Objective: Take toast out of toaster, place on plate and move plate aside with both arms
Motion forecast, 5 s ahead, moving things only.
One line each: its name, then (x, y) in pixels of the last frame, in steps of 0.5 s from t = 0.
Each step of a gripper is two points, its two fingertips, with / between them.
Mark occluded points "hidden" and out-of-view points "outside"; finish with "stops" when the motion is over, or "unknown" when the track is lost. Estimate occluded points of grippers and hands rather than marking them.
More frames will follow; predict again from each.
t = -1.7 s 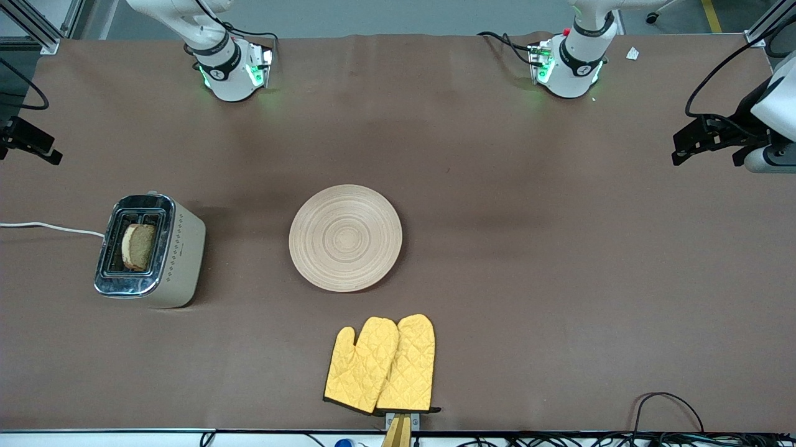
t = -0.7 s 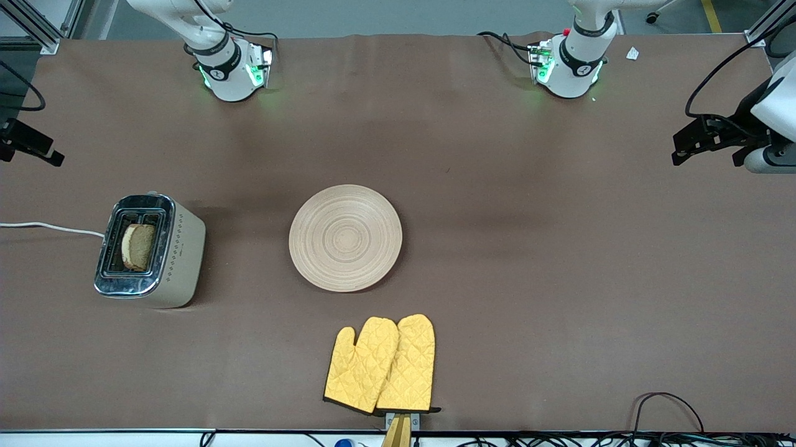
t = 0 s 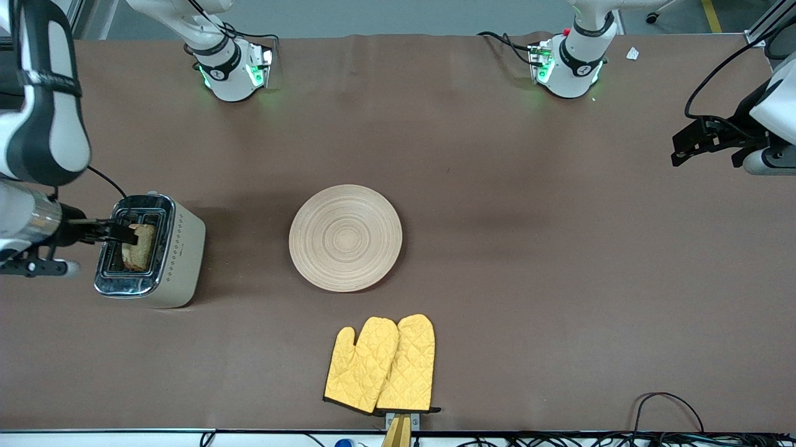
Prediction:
slice of toast: (141, 247) (141, 247) (140, 247) (131, 237) (176, 224) (277, 233) (310, 237) (330, 241) (348, 247) (358, 250) (358, 250)
robot's left gripper: (676, 161)/(733, 161) (673, 164)/(730, 164) (671, 164)/(727, 165) (671, 164)/(728, 165) (670, 167)/(726, 167) (654, 184)/(708, 185) (591, 225)/(633, 231) (511, 255)/(544, 262) (451, 269)/(475, 272) (404, 256)/(417, 258) (395, 241)/(404, 244)
robot's right gripper: (93, 239)/(132, 240) (111, 251)/(139, 252) (125, 251)/(128, 251) (95, 237)/(97, 237) (154, 217)/(157, 217) (270, 229)/(272, 229) (312, 235)/(316, 236) (291, 239)/(320, 250) (163, 239)/(206, 247) (66, 198)/(111, 202) (38, 154)/(86, 155)

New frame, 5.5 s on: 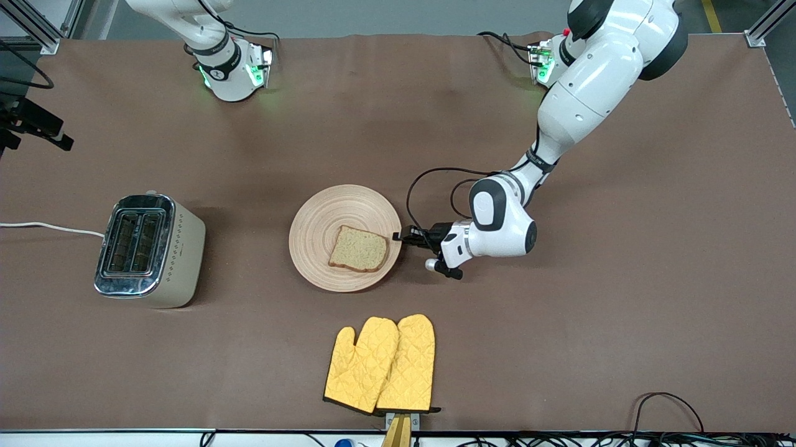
slice of toast: (358, 250) (358, 253) (376, 275) (444, 306) (531, 314) (588, 295) (600, 278) stops
round wooden plate: (346, 237) (346, 241) (361, 264) (424, 294) (511, 304) (569, 285) (584, 268) stops
robot's left gripper: (393, 236)/(399, 239) (394, 238)/(396, 239) (412, 261)/(413, 262) (483, 285)/(484, 285) (573, 294)/(573, 294) (631, 272)/(631, 272) (639, 257)/(640, 257) (652, 261)/(653, 263) (661, 277)/(663, 273) (629, 285)/(644, 276) (599, 269)/(630, 259)
robot's right gripper: (21, 144)/(70, 146) (10, 149)/(60, 150) (14, 151)/(69, 151) outside/(52, 152) (2, 150)/(57, 153) stops

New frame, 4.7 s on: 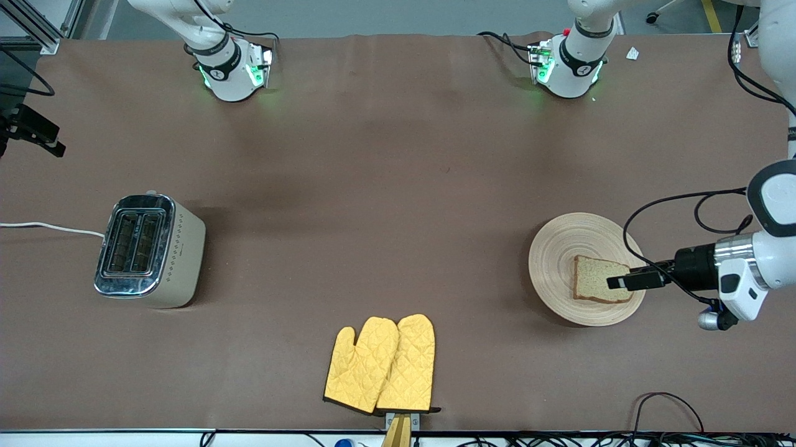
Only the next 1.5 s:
robot's left gripper: (611, 283)/(632, 273) (602, 244)/(645, 237) (669, 183)/(727, 178) (666, 149)/(722, 148)

